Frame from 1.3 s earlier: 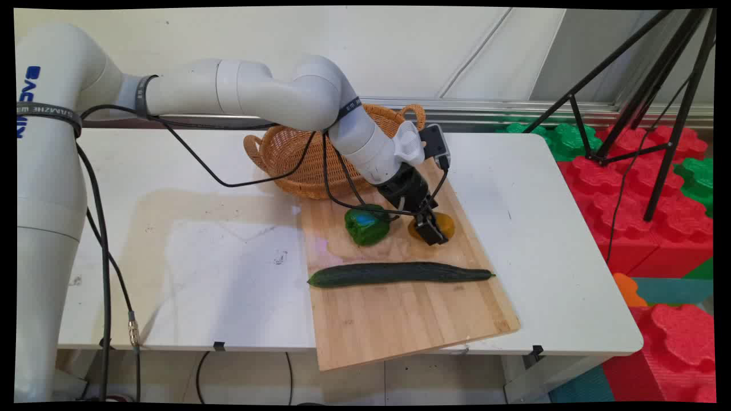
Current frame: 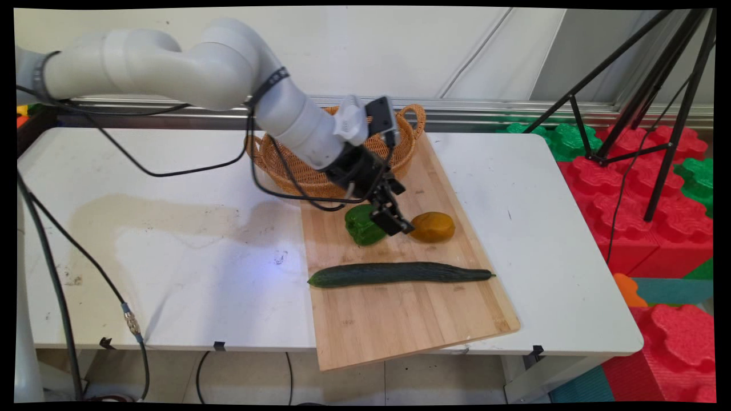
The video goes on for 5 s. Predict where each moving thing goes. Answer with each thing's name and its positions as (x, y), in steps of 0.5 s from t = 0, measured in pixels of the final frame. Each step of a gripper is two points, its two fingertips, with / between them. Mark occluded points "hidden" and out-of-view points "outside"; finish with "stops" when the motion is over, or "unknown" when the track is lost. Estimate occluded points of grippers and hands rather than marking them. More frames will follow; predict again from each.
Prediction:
dark green cucumber: (400, 273) (400, 273) (400, 273) (400, 273) (400, 273) (400, 273) (401, 270) (402, 259) (394, 228) (377, 180) (359, 136)
black robot gripper: (408, 231)/(401, 191) (378, 247)/(374, 203) (350, 271)/(347, 226) (346, 284)/(343, 240) (345, 295)/(342, 251) (353, 286)/(351, 260) (355, 281)/(353, 259) (352, 270)/(350, 249) (339, 242)/(337, 221) (320, 198)/(317, 178) (308, 156)/(303, 137)

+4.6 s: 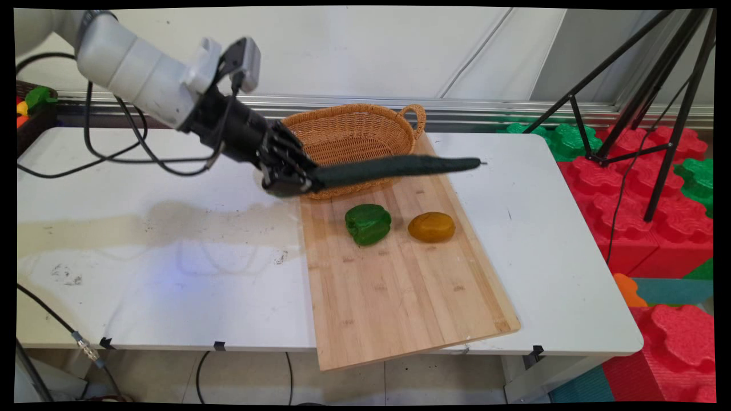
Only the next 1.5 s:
dark green cucumber: (372, 169) (355, 128) (348, 121) (346, 137)
black robot gripper: (316, 188)/(313, 168) (306, 148)/(301, 130) (306, 139)/(299, 122) (307, 150)/(302, 133)

